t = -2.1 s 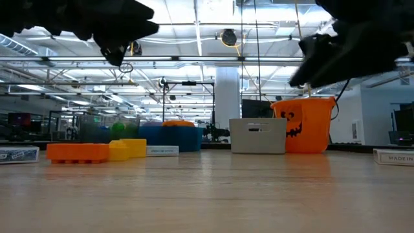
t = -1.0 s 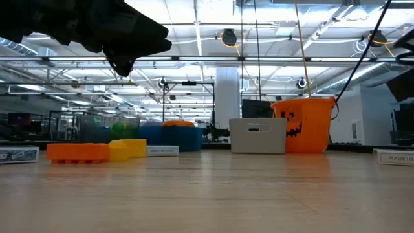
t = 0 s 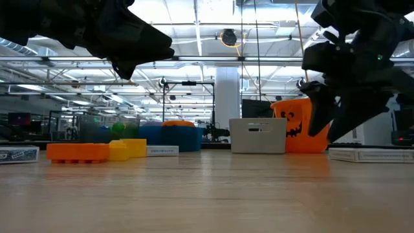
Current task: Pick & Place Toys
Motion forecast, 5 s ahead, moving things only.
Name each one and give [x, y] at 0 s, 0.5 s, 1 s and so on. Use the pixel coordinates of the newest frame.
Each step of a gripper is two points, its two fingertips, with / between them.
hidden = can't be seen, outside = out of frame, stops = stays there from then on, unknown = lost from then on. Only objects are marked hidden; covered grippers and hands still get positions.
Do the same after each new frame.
white playing card box with tan pattern: [374, 155] [374, 155] [374, 155] [374, 155] [374, 155] [360, 146] [322, 124] [322, 100] [331, 74] [340, 49] [340, 35]
robot's left gripper: [174, 52]/[172, 43] [174, 53]/[171, 44] [174, 54]/[171, 44] [174, 54]/[171, 44] [172, 58]/[170, 49] [172, 59]/[170, 50] [178, 47]/[176, 37] [216, 19]/[215, 15] [288, 22]/[288, 24] [296, 37]/[296, 42] [300, 34]/[301, 37]
robot's right gripper: [328, 138]/[312, 134] [360, 112]/[344, 117] [386, 130]/[357, 133] [373, 145]/[343, 143] [381, 160]/[349, 155] [376, 160]/[349, 155] [335, 136]/[314, 136] [306, 60]/[281, 84] [333, 38]/[297, 75] [343, 21]/[303, 64] outside/[300, 44]

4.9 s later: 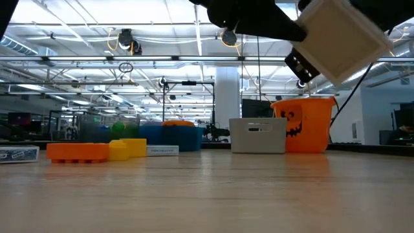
white playing card box with tan pattern: [340, 38] [335, 28] [299, 17] [269, 28] [255, 62] [257, 91] [250, 113] [245, 123] [240, 130] hidden hidden
gray plastic bin: [258, 136] [258, 136] [258, 136] [258, 136] [258, 136] [258, 136] [258, 136] [254, 136] [249, 136] stops
robot's left gripper: [300, 34]/[301, 37] [303, 31]/[303, 32] outside [244, 31]/[245, 30] [236, 57]/[237, 57] [248, 80]/[249, 80] [240, 106]/[241, 107] [235, 114]/[235, 116] [239, 109]/[240, 112] [242, 43]/[244, 42] [242, 29]/[241, 24]
robot's right gripper: [344, 5]/[301, 50] outside/[300, 44] outside/[304, 32] [333, 41]/[297, 78] [342, 70]/[303, 98] [339, 53]/[298, 81] [353, 55]/[306, 84] [348, 57]/[303, 85] [350, 62]/[305, 88] [346, 70]/[306, 93] [343, 53]/[306, 86]

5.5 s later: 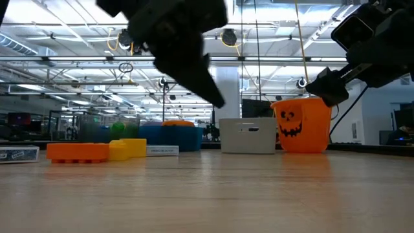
orange toy brick: [78, 153] [78, 153] [78, 153] [75, 153] [70, 152] stops
robot's left gripper: [225, 103]/[224, 101] [138, 110]/[136, 107] [99, 130]/[95, 130] [73, 143]/[68, 144] [54, 148]/[48, 148] [66, 145]/[61, 144] [77, 131]/[71, 129] [76, 134]/[73, 133] [75, 135]/[68, 132] [83, 139]/[72, 139] [74, 160]/[61, 166]
robot's right gripper: [342, 55]/[306, 87] [343, 59]/[307, 90] [344, 60]/[307, 91] [344, 60]/[307, 91] [344, 60]/[307, 91] [344, 60]/[307, 91] [344, 61]/[307, 91] [344, 61]/[307, 91] [346, 68]/[309, 97] stops

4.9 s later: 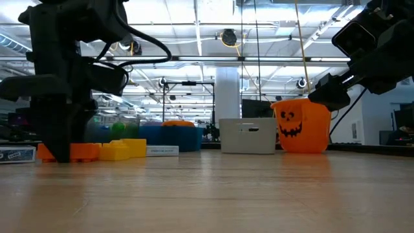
orange toy brick: [68, 152] [69, 152] [147, 93] [195, 78] [239, 69] [234, 78] [135, 87] [122, 93] [117, 104] [114, 113] [112, 118]
robot's left gripper: [76, 160]/[61, 166] [68, 158]/[61, 160] [148, 111]/[144, 100] [201, 89]/[202, 80] [241, 77]/[244, 71] [238, 86]/[241, 82] [141, 92]/[141, 94] [119, 95]/[122, 97] [117, 105]/[122, 106] [110, 116]/[117, 118] [106, 118]/[113, 120]
robot's right gripper: [346, 68]/[309, 97] [345, 64]/[308, 93] [321, 40]/[291, 66] [268, 36]/[250, 60] [250, 43]/[240, 67] [250, 47]/[240, 69] [248, 55]/[241, 74] [250, 63]/[242, 81] [252, 69]/[244, 86] stops

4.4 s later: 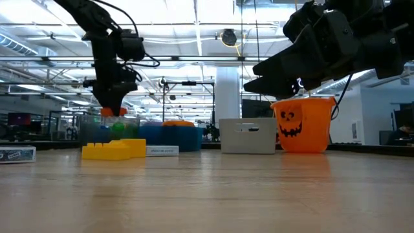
orange toy brick: [114, 112] [113, 117] [112, 122] hidden hidden hidden hidden hidden hidden hidden hidden
small yellow toy brick: [129, 148] [129, 148] [129, 148] [132, 148] [137, 149] [140, 149] stops
clear plastic bin: [109, 133] [109, 133] [109, 133] [113, 132] [119, 132] [125, 131] [124, 131] [117, 132] [111, 132] [106, 133] [106, 133]
white playing card box: [162, 151] [162, 151] [162, 151] [168, 151] [177, 152] [185, 152] stops
robot's left gripper: [110, 114]/[116, 115] [106, 118]/[113, 120] [108, 116]/[119, 119] [110, 113]/[117, 113] [139, 114]/[142, 107] [152, 76]/[151, 65] [156, 108]/[156, 100] [127, 120]/[134, 125] [127, 127]/[131, 129] [135, 83]/[133, 79] [140, 88]/[141, 87]
robot's right gripper: [252, 70]/[244, 88] [252, 70]/[244, 88] [252, 72]/[245, 89] [254, 78]/[246, 94] [271, 98]/[258, 110] [267, 105]/[257, 115] [267, 105]/[256, 114] [268, 108]/[257, 117] stops

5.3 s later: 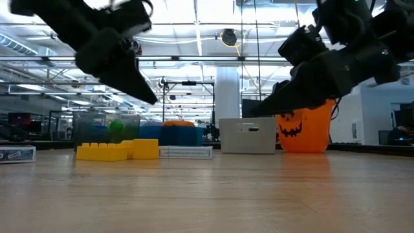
small yellow toy brick: [140, 149] [140, 149] [140, 149] [138, 149] [136, 148] [132, 90] [119, 93] [111, 102] [107, 115] [105, 122] [105, 122]
robot's left gripper: [156, 99]/[157, 101] [156, 121]/[156, 123] [154, 130]/[153, 134] [151, 150]/[150, 154] [149, 151]/[147, 154] [146, 99]/[144, 99] [125, 91]/[127, 92] [113, 108]/[115, 110] [113, 113]/[117, 115] [114, 115]/[117, 115] [151, 89]/[150, 85]
robot's right gripper: [257, 108]/[251, 114] [248, 112]/[245, 118] [248, 113]/[245, 120] [250, 117]/[247, 123] [250, 118]/[248, 124] [250, 118]/[248, 125] [250, 118]/[248, 125] [254, 124]/[251, 130] [254, 123]/[251, 130] [254, 123]/[251, 130] [237, 99]/[235, 106]

